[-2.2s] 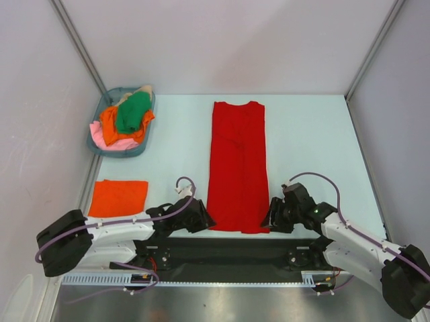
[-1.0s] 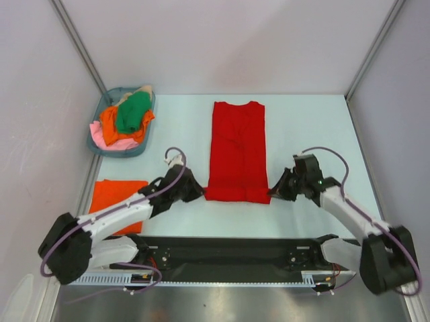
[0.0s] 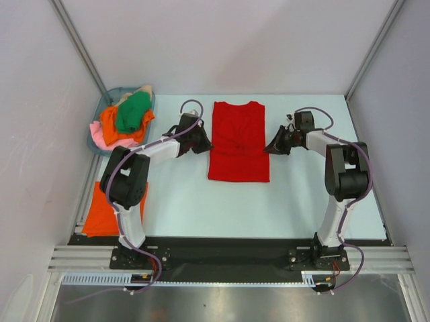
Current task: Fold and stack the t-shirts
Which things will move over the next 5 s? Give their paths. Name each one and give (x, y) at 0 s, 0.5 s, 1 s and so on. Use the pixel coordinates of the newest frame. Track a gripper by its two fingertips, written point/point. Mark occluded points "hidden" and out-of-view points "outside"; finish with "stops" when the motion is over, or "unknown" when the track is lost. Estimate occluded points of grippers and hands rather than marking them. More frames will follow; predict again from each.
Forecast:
robot's left gripper: (213, 147)/(213, 147) (211, 148)/(211, 148) (202, 143)/(208, 141) (226, 162)/(231, 161) (221, 160)/(225, 160) (216, 174)/(220, 174) (220, 176)/(224, 175) (215, 170)/(219, 169) (220, 144)/(224, 142) (202, 151)/(210, 147) (195, 190)/(204, 180)
robot's right gripper: (265, 151)/(265, 151) (264, 150)/(264, 150) (267, 151)/(277, 155) (251, 159)/(260, 160) (255, 157)/(259, 158) (260, 177)/(260, 177) (251, 167)/(251, 167) (261, 171)/(261, 171) (256, 146)/(256, 146) (277, 143)/(281, 148) (270, 180)/(276, 188)

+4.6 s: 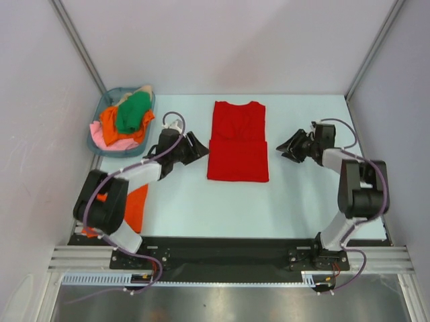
red t-shirt: (239, 143) (239, 143) (239, 143) (239, 143) (238, 146) (237, 163) (238, 174) (240, 173) (240, 167) (240, 162) (241, 160)
robot's left gripper: (201, 156)/(210, 151) (198, 187)/(206, 178) (209, 180)/(211, 171) (209, 180)/(211, 172) (210, 177)/(210, 177) (209, 196)/(209, 196) (206, 218)/(206, 218) (205, 187)/(205, 187) (212, 144)/(212, 144) (218, 131)/(218, 131) (221, 131)/(221, 131)
robot's right gripper: (278, 149)/(282, 154) (269, 180)/(275, 189) (262, 173)/(264, 181) (265, 175)/(267, 182) (265, 179)/(265, 179) (267, 190)/(267, 190) (265, 224)/(265, 224) (275, 200)/(275, 200) (275, 162)/(275, 162) (275, 148)/(275, 148) (273, 148)/(273, 148)

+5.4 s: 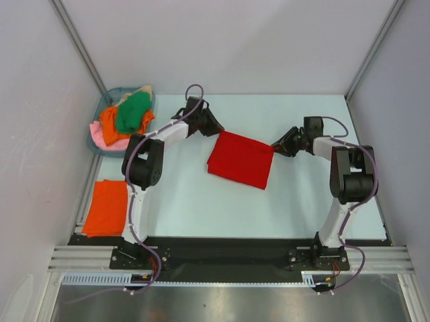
robot's left gripper: (220, 131)/(223, 129) (213, 125)/(219, 123) (220, 159)/(223, 158) (208, 163)/(211, 162) (219, 165)/(221, 164) (212, 165)/(216, 164) (216, 172)/(219, 171) (227, 144)/(231, 142) (227, 131)/(230, 129) (198, 127)/(205, 122) (170, 169)/(181, 161)
robot's right gripper: (272, 146)/(275, 150) (271, 138)/(280, 143) (265, 146)/(265, 146) (274, 136)/(274, 136) (237, 169)/(238, 169) (247, 167)/(248, 167) (241, 176)/(241, 176) (251, 151)/(251, 151) (264, 138)/(264, 138) (283, 123)/(289, 131) (231, 177)/(247, 167)

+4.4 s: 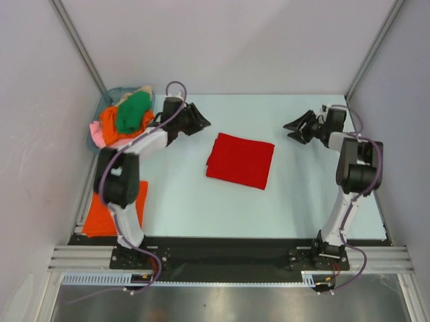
red t-shirt: (241, 160) (241, 160) (241, 160) (241, 160) (245, 162) (247, 166) (248, 167) (247, 169) (213, 173) (177, 179) (153, 182)
robot's left gripper: (203, 128)/(210, 124) (175, 165)/(186, 159) (156, 179)/(166, 167) (157, 177)/(168, 162) (176, 168)/(186, 152) (206, 172)/(215, 155) (221, 170)/(228, 154) (224, 161)/(224, 161) (192, 158)/(192, 158) (149, 167)/(149, 167) (123, 175)/(123, 175)
robot's right gripper: (284, 127)/(287, 134) (236, 167)/(252, 161) (222, 191)/(225, 179) (224, 174)/(224, 174) (233, 172)/(233, 172) (241, 176)/(241, 176) (243, 174)/(243, 174) (243, 175)/(243, 174) (247, 184)/(257, 172) stops

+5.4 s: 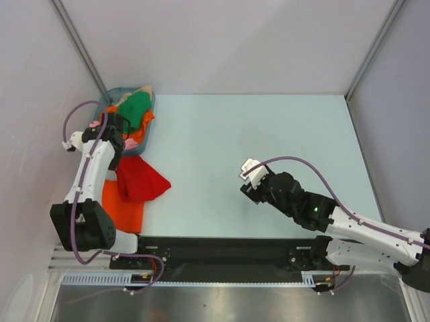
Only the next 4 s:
red t-shirt: (139, 179) (130, 174) (123, 174) (122, 180) (121, 186) (121, 192) (120, 198) (116, 202) (113, 202)
robot's left gripper: (108, 167)/(108, 167) (98, 160)/(98, 160) (91, 161)/(91, 161) (87, 172)/(87, 172) (87, 186)/(87, 186) (90, 202)/(90, 202) (84, 221)/(92, 199) (137, 174)/(156, 158) (192, 203)/(201, 202)
robot's right gripper: (245, 185)/(255, 173) (245, 185)/(255, 173) (244, 185)/(254, 173) (245, 184)/(255, 173) (245, 185)/(254, 173) (245, 186)/(254, 174) (246, 186)/(255, 174) (242, 190)/(254, 181) (255, 202)/(269, 206)

